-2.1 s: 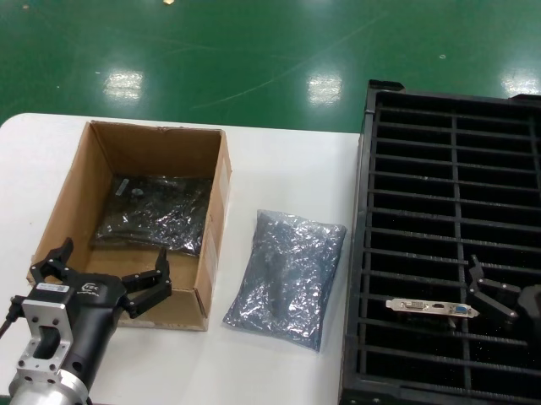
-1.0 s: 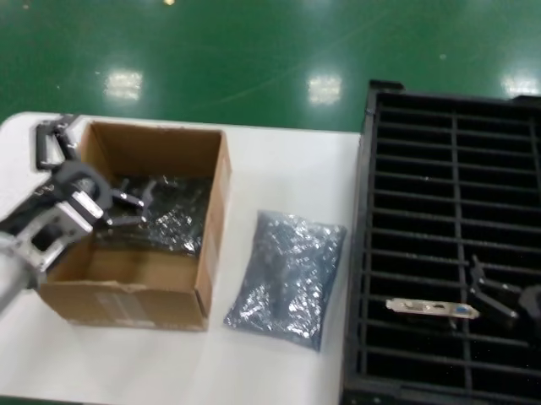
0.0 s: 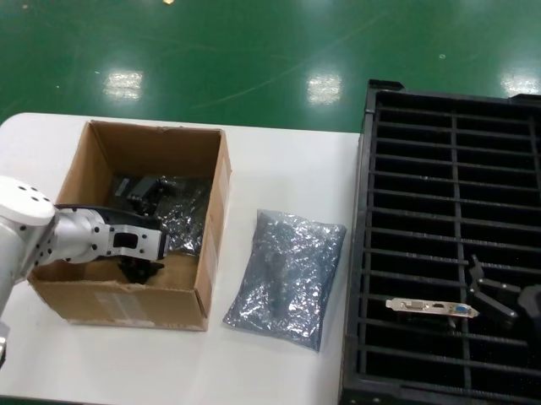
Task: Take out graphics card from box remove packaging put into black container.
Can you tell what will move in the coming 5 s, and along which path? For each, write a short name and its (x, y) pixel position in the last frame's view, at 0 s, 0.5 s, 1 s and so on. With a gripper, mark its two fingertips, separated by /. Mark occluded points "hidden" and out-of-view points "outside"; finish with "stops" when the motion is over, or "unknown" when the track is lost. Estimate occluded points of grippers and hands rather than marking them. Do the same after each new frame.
graphics card: (156, 213) (156, 213) (156, 213) (156, 213) (155, 206) (150, 195) (146, 166) (151, 158) (158, 155) (177, 172) (195, 190)
translucent antistatic bag: (154, 213) (154, 213) (154, 213) (154, 213) (154, 206) (150, 195) (147, 164) (154, 154) (163, 150) (184, 169) (205, 187)
robot's left gripper: (170, 195)/(161, 263) (163, 199)/(156, 258) (166, 209)/(161, 252) (165, 228)/(164, 244) (163, 216)/(163, 223) (166, 183)/(166, 187) (151, 146)/(152, 150) (128, 101)/(129, 106) (174, 132)/(174, 138) (218, 179)/(218, 183) (218, 179)/(218, 184)

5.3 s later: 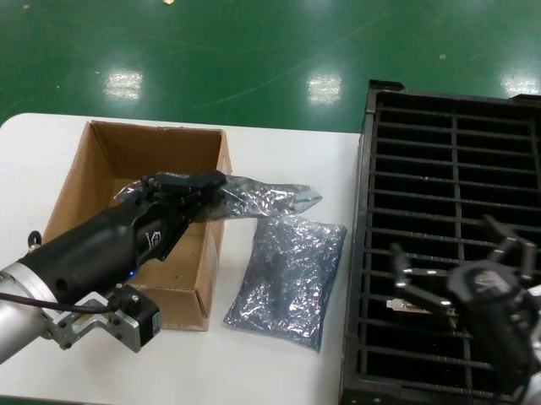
robot's right gripper: (400, 244)/(487, 220) (332, 240)/(402, 201) (343, 223)/(394, 195) (332, 211)/(353, 197) (311, 209)/(317, 204) (294, 210)/(298, 206) (298, 197)/(301, 193) (272, 219)/(274, 215) (265, 209)/(267, 204) (269, 212)/(271, 207) (261, 212)/(266, 199)

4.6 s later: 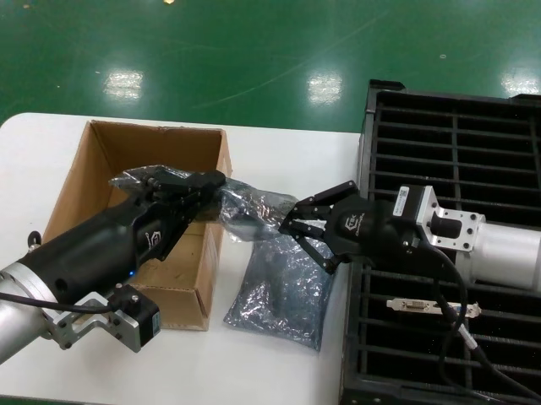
translucent antistatic bag: (210, 202) (212, 202) (213, 202) (217, 205) (221, 203) (221, 202) (217, 202) (209, 202) (208, 204) (211, 206) (213, 203)
robot's right gripper: (268, 214)/(270, 208) (259, 210)/(266, 194) (261, 204)/(268, 190) (272, 218)/(273, 214) (279, 248)/(280, 243) (284, 220)/(286, 216) (280, 191)/(282, 187) (266, 205)/(268, 201) (260, 221)/(264, 214) (250, 220)/(262, 202) (242, 205)/(256, 187)

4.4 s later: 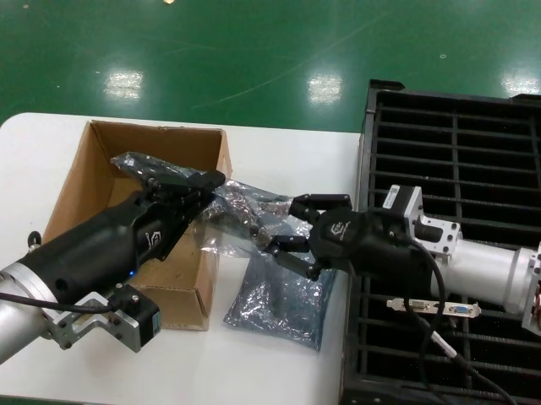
graphics card: (205, 203) (207, 200) (210, 196) (216, 194) (265, 209) (357, 219) (400, 220) (398, 242) (429, 267) (427, 270) (423, 295)
translucent antistatic bag: (211, 207) (212, 203) (214, 200) (215, 198) (214, 197) (225, 185) (232, 177) stops
robot's right gripper: (252, 223)/(262, 208) (243, 207)/(258, 187) (249, 198)/(256, 190) (264, 202)/(269, 194) (308, 223)/(314, 213) (407, 230)/(413, 218) (442, 236)/(448, 224) (433, 249)/(437, 237) (473, 263)/(476, 251) (468, 263)/(470, 251) (461, 279)/(462, 267)

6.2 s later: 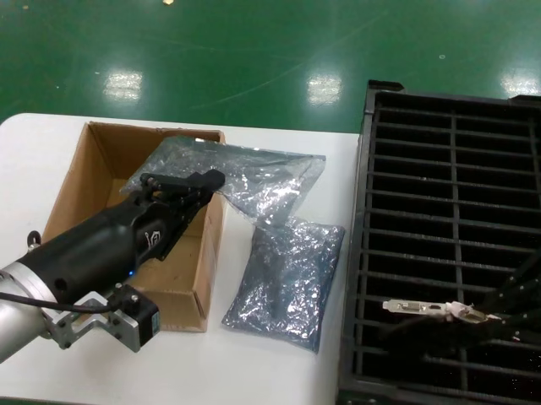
graphics card: (433, 331) (438, 324) (436, 325) (433, 331) (428, 337) (424, 343) stops
translucent antistatic bag: (232, 175) (232, 175) (232, 175) (233, 175) (233, 175) (233, 175) (233, 175) (233, 175) (255, 133) (287, 72) (308, 106)
robot's left gripper: (218, 179)/(218, 184) (218, 179)/(218, 184) (218, 179)/(218, 184) (218, 179)/(218, 184) (218, 179)/(218, 184) (218, 179)/(218, 184) (218, 179)/(218, 184) (218, 179)/(218, 184) (227, 171)/(228, 176) (245, 86)/(248, 92) (270, 100)/(275, 103)
robot's right gripper: (478, 323)/(477, 311) (480, 313)/(479, 301) (477, 317)/(477, 305) (464, 326)/(463, 314) (456, 318)/(455, 302) (456, 291)/(457, 249) (463, 231)/(491, 166) (465, 228)/(504, 153) stops

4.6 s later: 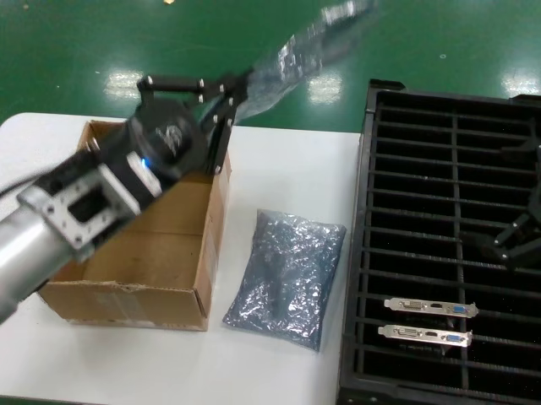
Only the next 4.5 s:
translucent antistatic bag: (292, 63) (313, 115) (330, 162) (319, 167) (301, 163) (286, 160) (284, 159) stops
robot's left gripper: (247, 73)/(251, 78) (277, 113)/(281, 115) (311, 154)/(315, 157) (291, 171)/(295, 174) (282, 160)/(298, 170) (272, 136)/(316, 173) (231, 75)/(296, 143) (216, 77)/(298, 143) (189, 96)/(278, 147) (152, 133)/(243, 168)
robot's right gripper: (466, 230)/(507, 151) (466, 230)/(507, 151) (466, 230)/(507, 151) (466, 230)/(507, 151) (466, 230)/(507, 151) (466, 230)/(507, 151) (456, 228)/(499, 151) (423, 222)/(477, 152) (408, 218)/(474, 160) (414, 221)/(492, 179)

